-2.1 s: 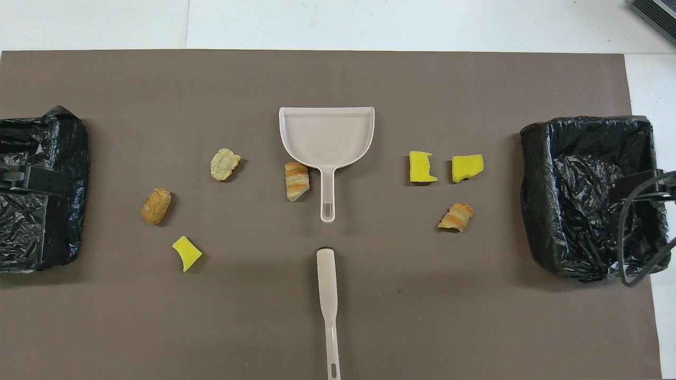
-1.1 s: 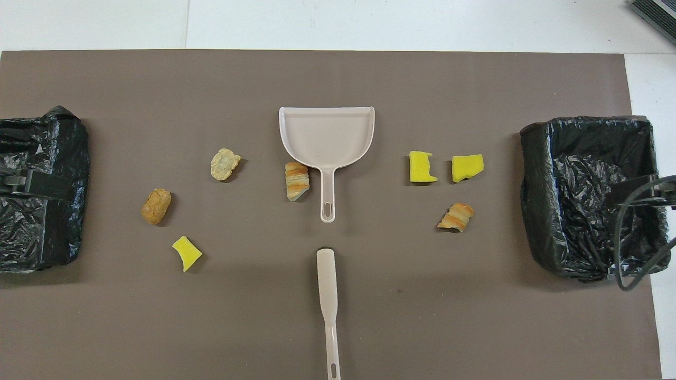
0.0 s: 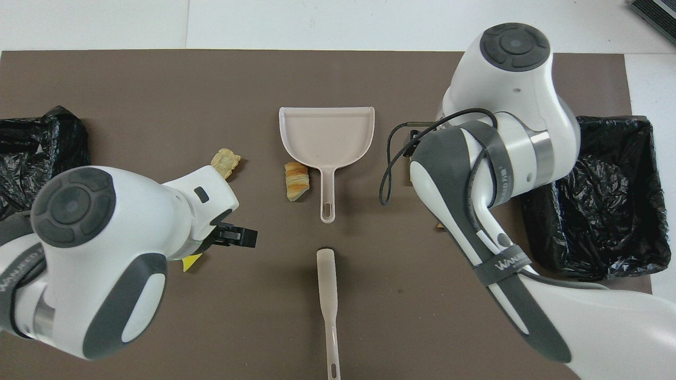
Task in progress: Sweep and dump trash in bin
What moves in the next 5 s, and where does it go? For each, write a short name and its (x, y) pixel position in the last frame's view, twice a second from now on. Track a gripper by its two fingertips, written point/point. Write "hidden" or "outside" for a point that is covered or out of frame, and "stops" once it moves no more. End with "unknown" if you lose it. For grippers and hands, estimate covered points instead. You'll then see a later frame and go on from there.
beige dustpan: (327, 144) (327, 144) (327, 144) (327, 144) (340, 139) (376, 126) (392, 133) (398, 163) (375, 195) (354, 196) (344, 196)
beige hand brush: (328, 311) (328, 311) (328, 311) (328, 311) (329, 311) (332, 311) (312, 300) (238, 258) (139, 228) (152, 236) (188, 237)
brown nugget: hidden (156, 206) (156, 206) (156, 206) (156, 206) (156, 206) (156, 206) (156, 206) (156, 206) (171, 204) (213, 206)
robot's left gripper: (253, 240)/(206, 233) (325, 297)/(284, 289) (349, 333)/(309, 324) (346, 343)/(321, 338) (343, 341)/(322, 338) (338, 338)/(327, 337) (324, 321)/(313, 321) (252, 274)/(239, 278) (160, 242)/(149, 250) (170, 255)/(159, 260) (217, 259)/(206, 259)
robot's right gripper: (454, 162)/(410, 159) (384, 180)/(344, 177) (345, 190)/(307, 188) (340, 191)/(319, 190) (344, 180)/(331, 180) (410, 170)/(397, 175) (470, 173)/(462, 184) (465, 165)/(463, 179) (441, 180)/(442, 193) (413, 192)/(411, 205) (400, 198)/(397, 211)

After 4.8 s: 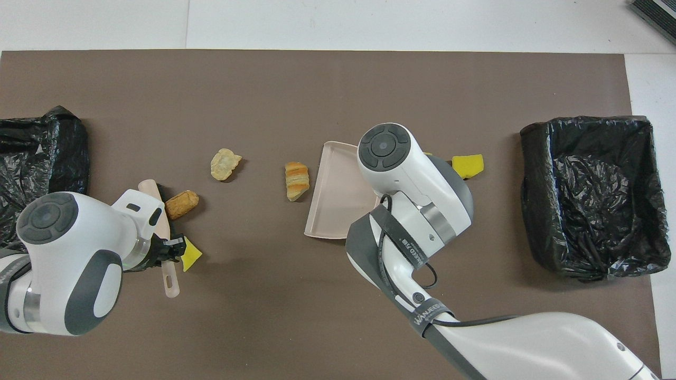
beige dustpan: (349, 195) (338, 196) (336, 201) (335, 204) stops
beige hand brush: (161, 236) (219, 237) (190, 274) (200, 282) (215, 268) (217, 243) (200, 214) (211, 206) (241, 215) (278, 235) (288, 255)
pale round pastry piece: (225, 164) (227, 163) (226, 164) (226, 164) (226, 164) (226, 164) (226, 164) (240, 168) (264, 176) (302, 193) (326, 209)
brown nugget: (181, 204) (252, 208) (257, 208) (258, 208) (258, 207) (262, 205) (262, 205) (262, 205) (269, 211) (304, 226) (342, 235)
striped croissant piece: (297, 180) (294, 179) (294, 179) (292, 181) (292, 182) (292, 182) (292, 182) (292, 182) (293, 182) (321, 187) (347, 191)
yellow sponge wedge: (187, 252) hidden (209, 253) (214, 251) (229, 233) (240, 218) (239, 218) (240, 219) (251, 231) hidden hidden
robot's left gripper: (191, 255)/(179, 257) (230, 259)/(218, 259) (206, 288)/(193, 294) (212, 327)/(201, 335) (232, 282)/(221, 288) (225, 256)/(214, 259) (199, 231)/(188, 232) (214, 225)/(203, 225) (262, 245)/(251, 245) (314, 274)/(303, 273) (298, 273)/(287, 277)

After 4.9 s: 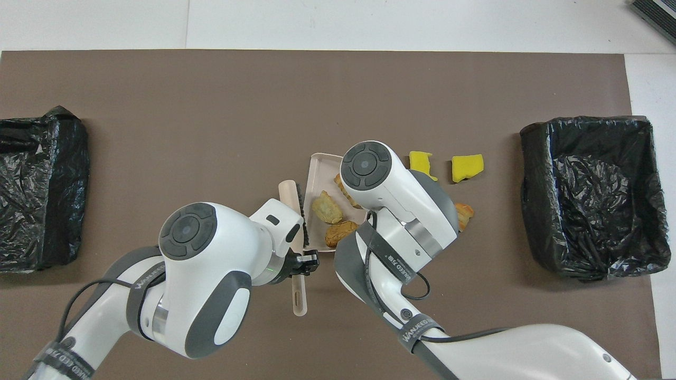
beige dustpan: (335, 206) (334, 217) (334, 220) (335, 221) (337, 219) (348, 210) (389, 186) (502, 156) (627, 170) (650, 183) (672, 196)
beige hand brush: (294, 246) (262, 297) (258, 310) (306, 296) (318, 294) (308, 294) (267, 280) (307, 304) (322, 321) stops
pale round pastry piece: (326, 208) (326, 217) (329, 218) (339, 219) (344, 219) (352, 211) (387, 192) (499, 163) (624, 177) (642, 191) (659, 205)
brown nugget: (341, 233) (344, 243) (346, 247) (347, 248) (348, 247) (354, 240) (388, 221) (498, 195) (619, 209) (642, 223) (664, 236)
striped croissant piece: (348, 190) (342, 196) (343, 200) (344, 202) (346, 202) (358, 195) (402, 174) (515, 149) (644, 167) (660, 172) (675, 177)
yellow sponge wedge: hidden (268, 247) (268, 247) (311, 231) (327, 226) (332, 222) (358, 203) (465, 172) (590, 180) (614, 198) (636, 216)
robot's left gripper: (306, 269)/(294, 272) (275, 308)/(264, 317) (286, 317)/(276, 323) (321, 311)/(310, 313) (332, 317)/(320, 318) (308, 318)/(295, 319) (280, 307)/(267, 309) (319, 327)/(307, 330) (333, 351)/(321, 353) (331, 354)/(313, 356) (314, 307)/(271, 312)
robot's right gripper: (400, 203)/(398, 216) (397, 203)/(398, 216) (398, 208)/(399, 221) (399, 208)/(399, 221) (399, 209)/(400, 221) (417, 204)/(415, 218) (457, 194)/(454, 208) (576, 174)/(572, 188) outside outside outside

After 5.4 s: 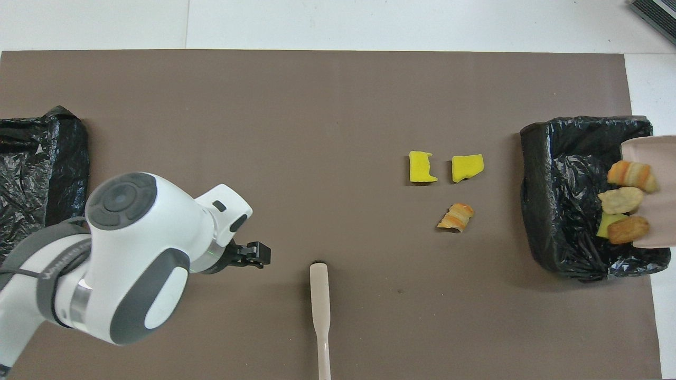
beige dustpan: (665, 192) (670, 192) (667, 186) (550, 143) (424, 137) (345, 150) (309, 159) stops
pale round pastry piece: (621, 199) (591, 151) (590, 150) hidden (590, 150) stops
brown nugget: (627, 229) (579, 223) (578, 223) hidden (578, 223) stops
striped croissant piece: (632, 175) (576, 196) (575, 196) hidden (575, 196) stops
robot's left gripper: (261, 263)/(216, 266) (184, 209)/(137, 214) (98, 193)/(44, 195) (88, 174)/(34, 176) (84, 171)/(27, 172) (92, 180)/(34, 178) (86, 190)/(27, 188) stops
robot's right gripper: outside outside outside (625, 186)/(611, 198) (440, 207)/(424, 207) (335, 204)/(321, 202) (311, 212)/(298, 211) (317, 213)/(304, 213) (329, 220)/(305, 220) (345, 250)/(301, 251) (342, 336)/(300, 339)

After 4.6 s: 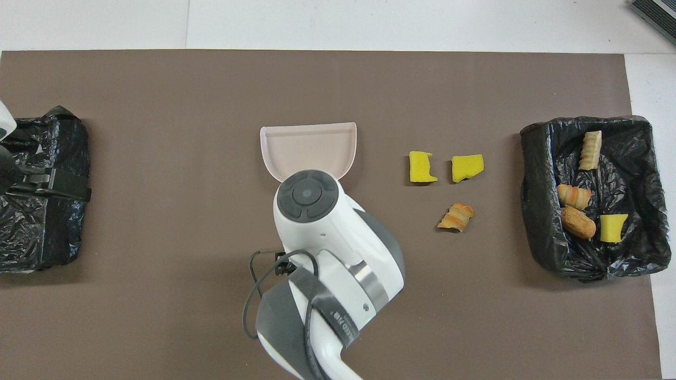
beige dustpan: (309, 159) (309, 159) (309, 159) (309, 159) (309, 159) (309, 159) (309, 159) (309, 159) (310, 160) (304, 150) (281, 144)
beige hand brush: hidden (321, 324) (321, 324) (325, 323) (339, 316) (411, 274) (487, 226) (478, 218) (457, 216) (479, 225) (486, 249)
L-shaped yellow sponge piece: (421, 167) (421, 167) (421, 167) (421, 167) (421, 167) (421, 167) (421, 167) (418, 166) (411, 163) (405, 159) (405, 159)
yellow sponge chunk: (467, 167) (467, 167) (467, 167) (467, 167) (467, 167) (467, 167) (467, 167) (453, 171) (436, 174) (447, 173) (458, 173)
striped croissant piece: (456, 217) (456, 217) (456, 217) (456, 217) (456, 217) (456, 217) (456, 217) (448, 223) (439, 229) stops
robot's left gripper: (84, 194)/(25, 192) (84, 194)/(25, 192) (84, 194)/(24, 192) (82, 197)/(22, 195) (90, 188)/(31, 184) (192, 165)/(142, 158) (304, 183)/(262, 180) (329, 212)/(290, 209) (321, 212)/(297, 212) (311, 208)/(298, 208) (249, 189)/(237, 183)
robot's right gripper: (343, 269)/(299, 271) (349, 350)/(307, 353) (349, 370)/(310, 373) (334, 360)/(322, 361) (343, 355)/(331, 355) (415, 317)/(403, 317) (510, 256)/(497, 258) (504, 233)/(493, 236) (470, 244)/(460, 246) (502, 250)/(490, 251) (509, 288)/(497, 290)

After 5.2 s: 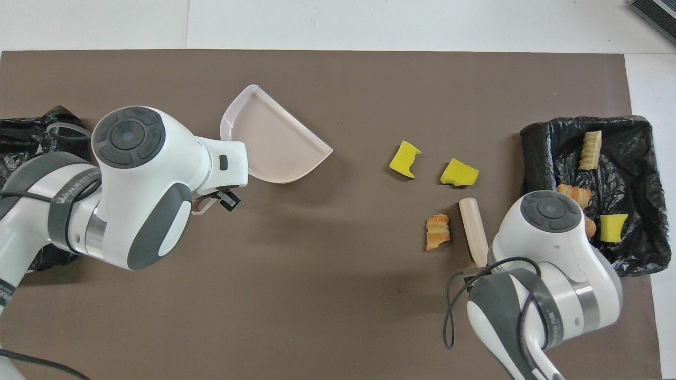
beige dustpan: (267, 144) (279, 190) (289, 212) (294, 217) (297, 219) (297, 222) (296, 224) (297, 224) (297, 219) (293, 208) (289, 202)
beige hand brush: (480, 260) (436, 258) (420, 231) (486, 198) (493, 202) (444, 221) (393, 241) (350, 253) (369, 237) (425, 199) (406, 212)
L-shaped yellow sponge piece: (405, 159) (405, 159) (405, 159) (405, 159) (405, 159) (399, 160) (385, 163) (381, 164) (380, 165) (380, 165) (365, 185)
yellow sponge chunk: (458, 173) (458, 173) (458, 173) (458, 173) (457, 173) (415, 183) (364, 194) (308, 198) (297, 194) (288, 182) (283, 176)
striped croissant piece: (437, 231) (413, 227) (388, 220) (388, 220) (388, 220) (386, 221) (368, 226) (313, 235) (302, 231) (297, 219) (293, 212)
robot's left gripper: (225, 191)/(214, 182) (215, 210)/(211, 197) (225, 226)/(223, 213) (230, 231)/(228, 217) (234, 233)/(232, 220) (232, 240)/(230, 227) (232, 243)/(230, 230) (238, 244)/(236, 231) (240, 241)/(238, 228) (235, 233)/(231, 220) (232, 227)/(227, 215)
robot's right gripper: (499, 291)/(487, 292) (450, 288)/(439, 288) (424, 267)/(413, 266) (511, 224)/(499, 228) (515, 223)/(504, 227) (461, 246)/(450, 249) (406, 273)/(396, 274) (353, 290)/(342, 291) (397, 273)/(386, 274) (475, 207)/(465, 213) (424, 240)/(415, 246)

